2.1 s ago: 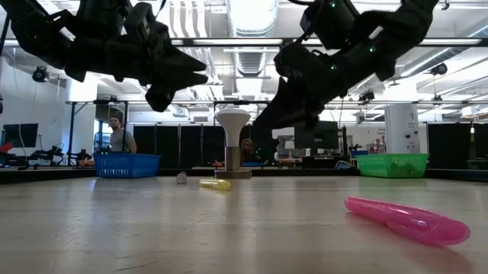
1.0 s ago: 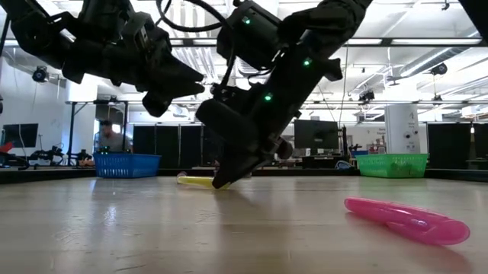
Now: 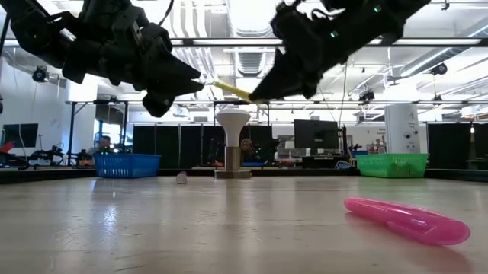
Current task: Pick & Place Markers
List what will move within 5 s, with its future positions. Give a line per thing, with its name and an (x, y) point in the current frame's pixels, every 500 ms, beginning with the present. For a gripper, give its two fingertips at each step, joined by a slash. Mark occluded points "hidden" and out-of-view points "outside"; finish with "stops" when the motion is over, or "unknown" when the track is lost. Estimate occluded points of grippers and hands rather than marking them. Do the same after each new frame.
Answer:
yellow highlighter: (235, 91) (225, 77) (223, 72) (223, 73) (202, 86) hidden hidden hidden hidden hidden hidden
robot's left gripper: (201, 86)/(198, 76) (205, 78)/(203, 68) (208, 69)/(206, 60) (208, 65)/(207, 62) (203, 75)/(203, 72) (34, 40)/(31, 34) outside outside (23, 51)/(22, 50) (201, 66)/(201, 66) (203, 89)/(203, 89)
robot's right gripper: (252, 100)/(253, 101) (240, 84)/(241, 85) (237, 78)/(238, 79) (237, 78)/(238, 79) (268, 54)/(272, 60) (307, 75)/(308, 80) (318, 74)/(318, 78) (318, 73)/(318, 78) (319, 76)/(319, 79) (339, 84)/(340, 86) (360, 106)/(363, 110)

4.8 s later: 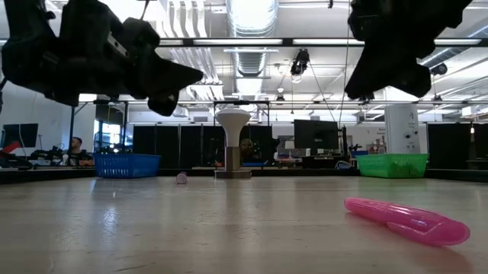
red marker: hidden hidden hidden hidden hidden (328, 94) (295, 72) (270, 42) (270, 32) (198, 75) (150, 123)
robot's left gripper: (200, 74)/(200, 74) (202, 95)/(202, 95) (200, 94)/(200, 94) (202, 96)/(202, 96) (208, 100)/(208, 100) (223, 89)/(223, 89) (249, 95)/(251, 89) (267, 59)/(267, 47) (272, 40)/(272, 36) (207, 75)/(209, 72) (134, 123)/(137, 123)
robot's right gripper: (350, 94)/(352, 97) (425, 125)/(435, 131) outside outside (436, 144)/(439, 148) (301, 73)/(300, 78) (285, 66)/(284, 71) (267, 20)/(267, 26) (265, 10)/(265, 17) (280, 10)/(281, 22) (279, 26)/(280, 34)

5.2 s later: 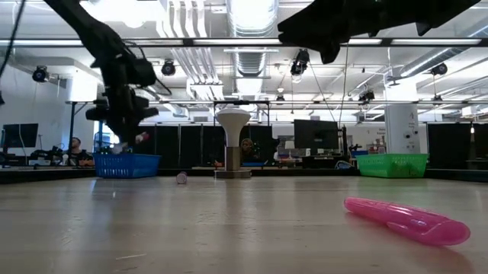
purple marker: (181, 178) (181, 178) (181, 178) (181, 178) (181, 178) (176, 177) (187, 155) (207, 108) (227, 61) (231, 51) (244, 58)
robot's left gripper: (126, 141)/(129, 141) (118, 156)/(125, 157) (135, 127)/(142, 126) (160, 134)/(170, 131) (171, 162)/(184, 160) (169, 175)/(182, 174) (176, 161)/(180, 160) (231, 88)/(232, 84) (234, 61)/(233, 57) stops
robot's right gripper: (278, 29)/(279, 37) (279, 27)/(279, 36) (286, 46)/(286, 53) (295, 64)/(295, 67) (299, 74)/(299, 76) (299, 74)/(299, 76) (301, 82)/(301, 85) (282, 57)/(283, 69) (238, 40)/(241, 55) (231, 26)/(233, 38) (229, 24)/(230, 29)

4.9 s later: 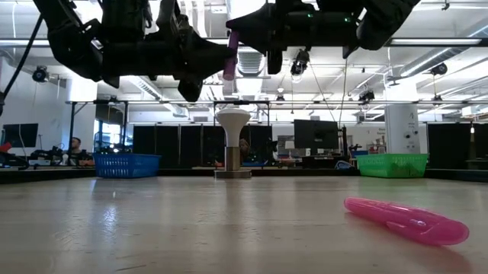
purple marker: (232, 51) (295, 87) (358, 123) hidden hidden hidden hidden hidden hidden hidden hidden
pink highlighter: (407, 221) (407, 221) (407, 221) (407, 221) (407, 221) (407, 221) (407, 221) (407, 221) (407, 221) (355, 145) (303, 69)
robot's left gripper: (234, 61)/(234, 57) (232, 80)/(232, 72) (230, 80)/(231, 73) (201, 74)/(200, 66) (179, 76)/(177, 68) (176, 81)/(174, 73) (173, 81)/(173, 80) (167, 89)/(167, 89) (167, 98)/(167, 98) (165, 106)/(165, 106) (162, 102)/(162, 102)
robot's right gripper: (227, 24)/(227, 28) (268, 45)/(269, 48) (353, 115)/(356, 115) (372, 141)/(376, 140) (386, 155)/(390, 152) (375, 138)/(381, 135) (364, 113)/(364, 113) (364, 111)/(367, 113) (342, 161)/(363, 167) (368, 219)/(378, 219) (301, 71)/(303, 74)

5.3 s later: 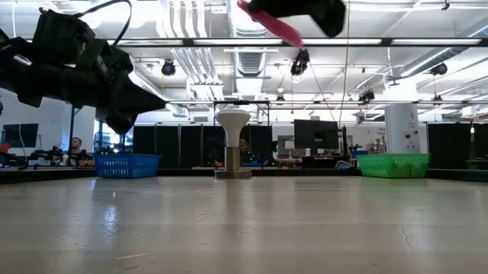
pink highlighter: (271, 24) (245, 31) (223, 24) (207, 7) (198, 18) (194, 36) (96, 39) hidden hidden hidden hidden
robot's left gripper: (164, 103)/(164, 103) (166, 109)/(165, 104) (185, 55)/(180, 42) (205, 24)/(201, 11) (204, 19)/(203, 14) (198, 45)/(198, 42) (114, 45)/(114, 40) outside outside outside outside
robot's right gripper: (255, 14)/(256, 18) (226, 34)/(227, 37) (222, 11)/(223, 14) outside outside outside/(239, 12) (286, 33)/(286, 34) (296, 35)/(296, 35) (297, 31)/(297, 31) (297, 31)/(297, 31) (302, 45)/(302, 45)

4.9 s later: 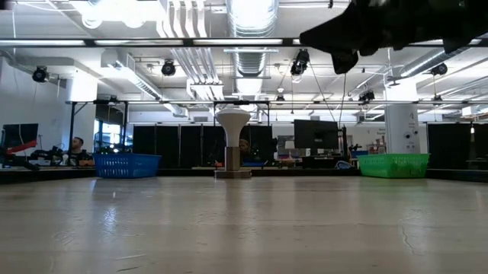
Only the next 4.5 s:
robot's left gripper: outside (175, 70)/(175, 70) (195, 83)/(195, 83) (171, 63)/(171, 63) (158, 76)/(158, 76) (149, 103)/(149, 103) (142, 86)/(142, 86) (130, 76)/(130, 76) (131, 91)/(131, 91) (131, 91)/(131, 91)
robot's right gripper: (299, 37)/(299, 37) (301, 68)/(301, 68) (297, 75)/(297, 75) (336, 65)/(336, 65) (357, 63)/(357, 63) (357, 63)/(357, 63) (359, 67)/(359, 67) (374, 82)/(374, 82) (375, 88)/(375, 88) (374, 90)/(374, 90)

